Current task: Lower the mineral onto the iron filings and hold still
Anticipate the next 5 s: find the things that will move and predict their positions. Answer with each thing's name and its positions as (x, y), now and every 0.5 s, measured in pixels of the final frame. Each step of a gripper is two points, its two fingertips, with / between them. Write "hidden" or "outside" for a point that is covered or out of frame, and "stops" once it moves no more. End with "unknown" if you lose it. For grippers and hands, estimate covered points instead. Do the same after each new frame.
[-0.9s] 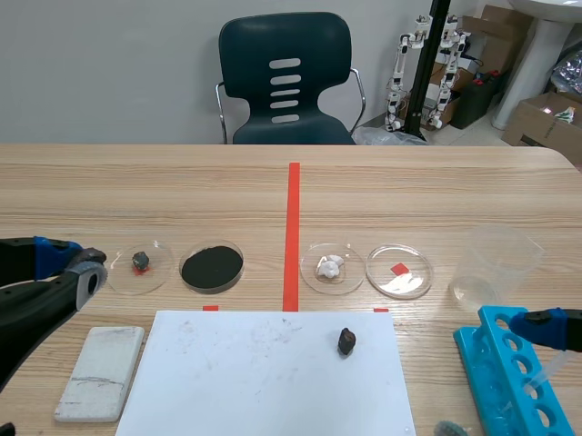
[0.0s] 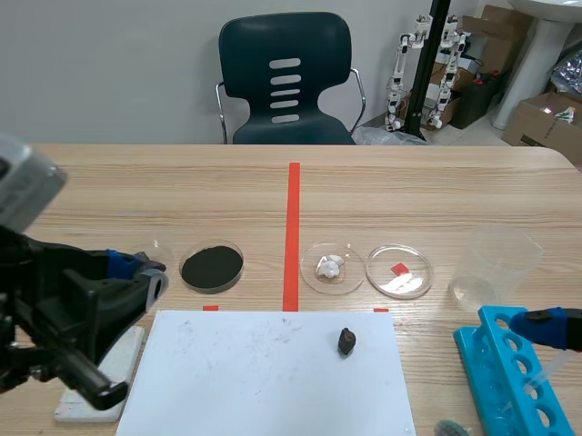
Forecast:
dark mineral stone: (150, 269) hidden hidden hidden hidden hidden hidden hidden (210, 217) (172, 271) (166, 281)
robot's left gripper: (138, 267)/(151, 274) (194, 260)/(207, 261) (212, 247)/(223, 246) (217, 252)/(228, 251) (206, 258)/(217, 256) (206, 260)/(216, 259) (206, 260)/(216, 259) (198, 228)/(209, 227) (203, 214)/(215, 219) (160, 269)/(173, 279) (150, 291)/(163, 303)

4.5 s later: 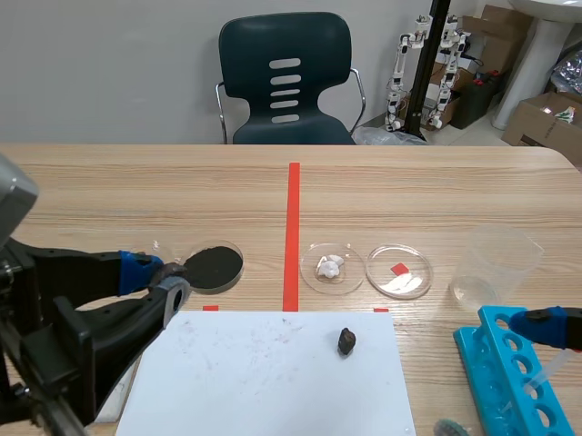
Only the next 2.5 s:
dark mineral stone: (169, 274) (166, 282) (162, 289) (160, 294) stops
robot's left gripper: (158, 272)/(172, 282) (150, 291)/(163, 303) stops

